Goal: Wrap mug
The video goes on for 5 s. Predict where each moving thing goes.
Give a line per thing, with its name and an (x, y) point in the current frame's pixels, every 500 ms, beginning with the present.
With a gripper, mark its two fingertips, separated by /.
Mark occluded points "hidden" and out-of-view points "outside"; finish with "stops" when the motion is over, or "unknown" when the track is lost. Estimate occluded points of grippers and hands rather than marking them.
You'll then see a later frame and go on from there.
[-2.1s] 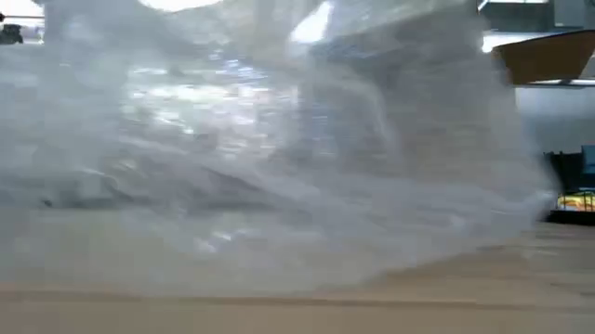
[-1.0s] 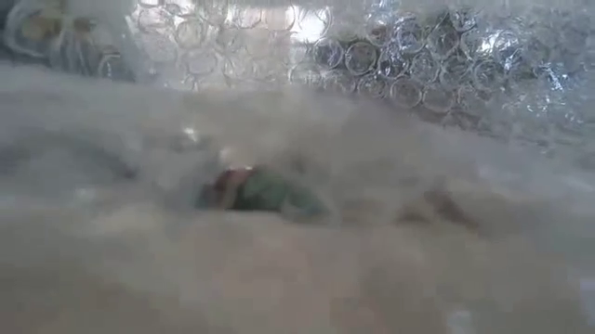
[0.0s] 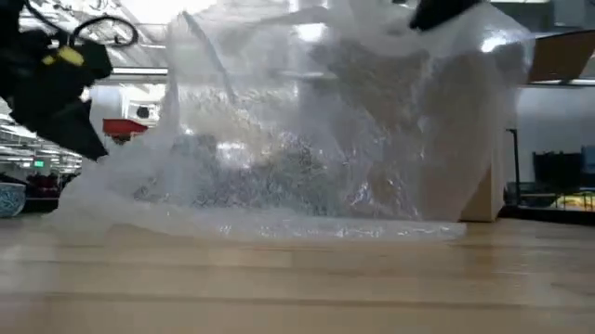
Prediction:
bubble wrap sheet: (311, 130) (341, 121) (363, 136) (379, 231) (369, 249) stops
blue and white patterned mug: (172, 179) (172, 179) (172, 179) (172, 179) (172, 179) (172, 179) (169, 180) (166, 159) (225, 123) (280, 172) (281, 170)
left gripper: (108, 155)/(98, 161) (111, 183)/(102, 185) (146, 203)/(129, 203) (156, 181)/(147, 172) (179, 121)/(173, 116) (175, 155)/(167, 152) (174, 171)/(169, 166) (178, 145)/(174, 140) (225, 93)/(219, 87) (284, 150)/(282, 144) (244, 98)/(241, 92)
right gripper: (411, 27)/(421, 31) outside outside outside (428, 70)/(437, 75) (456, 86)/(493, 77) (450, 89)/(491, 75) (462, 88)/(504, 75) outside outside outside

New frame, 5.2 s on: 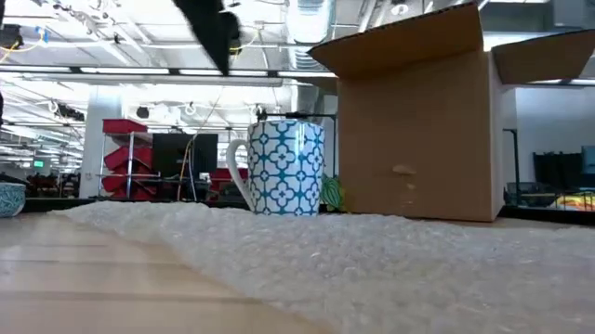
bubble wrap sheet: (367, 252) (367, 252) (366, 252) (351, 241) (324, 214) (317, 194) (320, 191) (298, 164) (300, 184) (299, 193) (299, 193)
left gripper: (228, 77)/(224, 71) (170, 160)/(165, 154) (162, 202)/(157, 198) (194, 157)/(189, 155) (266, 57)/(261, 54) (321, 24)/(316, 22) (353, 47)/(348, 51) (308, 35)/(301, 34) (283, 50)/(276, 45) (242, 53)/(299, 23) (158, 60)/(165, 46)

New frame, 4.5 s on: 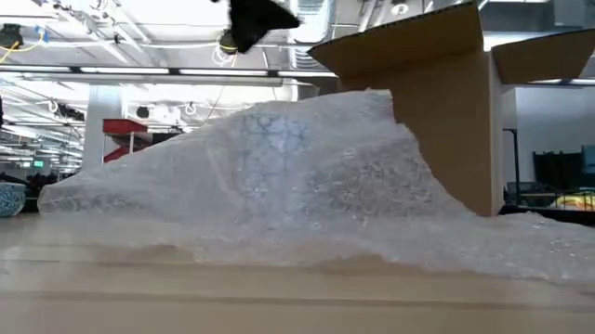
bubble wrap sheet: (299, 193) (299, 193) (302, 181) (287, 165) (286, 162) (289, 168) (291, 184) (293, 183) (291, 176) (290, 191) (293, 193)
left gripper: (242, 53)/(299, 23) (158, 60)/(165, 46) (132, 89)/(141, 79) (131, 81)/(139, 67) (133, 79)/(141, 64) (134, 78)/(142, 63) (135, 77)/(143, 61) (136, 76)/(143, 61) (138, 75)/(146, 58) (142, 71)/(149, 52) (141, 71)/(149, 52)
right gripper: outside (266, 85)/(337, 87) (264, 135)/(281, 135) (265, 123)/(278, 123) (268, 138)/(280, 138) (270, 143)/(281, 143) (270, 124)/(281, 124) (270, 127)/(281, 127) (267, 134)/(278, 134) (267, 107)/(277, 108) (273, 93)/(280, 95)

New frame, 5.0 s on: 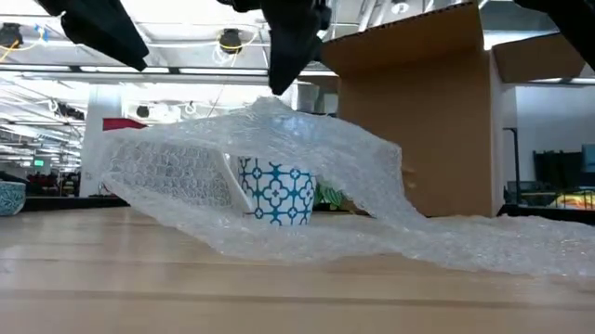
bubble wrap sheet: (293, 193) (307, 172) (307, 184) (299, 193) (316, 178) (324, 176) (333, 173) (340, 172) stops
blue and white patterned mug: (274, 171) (275, 171) (280, 172) (280, 171) (283, 169) (284, 170) (285, 170) stops
right gripper: (273, 93)/(280, 95) (277, 153)/(286, 153) (279, 123)/(292, 123) (271, 99)/(279, 99) (279, 162)/(288, 162) (281, 157)/(291, 157) (284, 151)/(293, 151) (286, 143)/(295, 143) (286, 125)/(297, 125) (283, 122)/(293, 122) (282, 158)/(291, 158)

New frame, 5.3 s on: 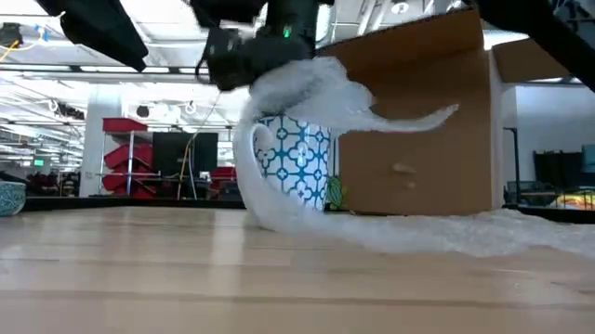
left gripper: (141, 72)/(148, 53) (145, 78)/(151, 64) (148, 85)/(154, 76) (150, 88)/(155, 83) (150, 89)/(155, 83) (149, 90)/(155, 84) (148, 90)/(154, 84) (148, 90)/(155, 84) (151, 89)/(158, 82) (162, 83)/(170, 72) (179, 114)/(191, 103)
right gripper: (282, 153)/(291, 153) (282, 160)/(292, 160) (283, 167)/(292, 167) (284, 155)/(294, 155) (287, 117)/(296, 117) (281, 118)/(291, 118) (279, 142)/(290, 142) (287, 141)/(297, 141) (323, 92)/(333, 92) (463, 107)/(475, 105) (415, 106)/(425, 109)

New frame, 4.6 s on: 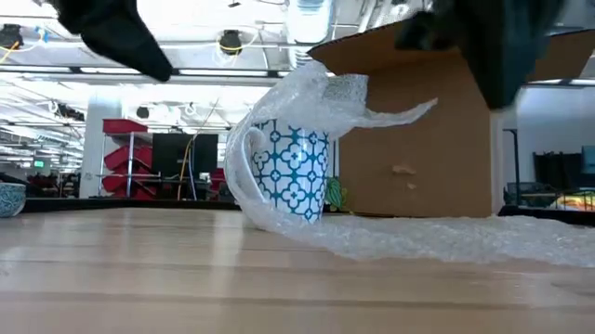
bubble wrap sheet: (333, 176) (333, 176) (333, 176) (333, 176) (332, 176) (330, 175) (327, 174) (325, 178) (333, 187) stops
left gripper: (165, 82)/(172, 71) (182, 123)/(195, 111) (190, 129)/(202, 115) stops
right gripper: (491, 109)/(504, 108) (396, 106)/(405, 110) (371, 96)/(378, 102) (486, 101)/(495, 104) (444, 176)/(453, 182) (388, 143)/(396, 149) (331, 109)/(339, 116) (311, 121)/(321, 122) (294, 156)/(303, 158) (289, 108)/(299, 109) (286, 113)/(297, 114)

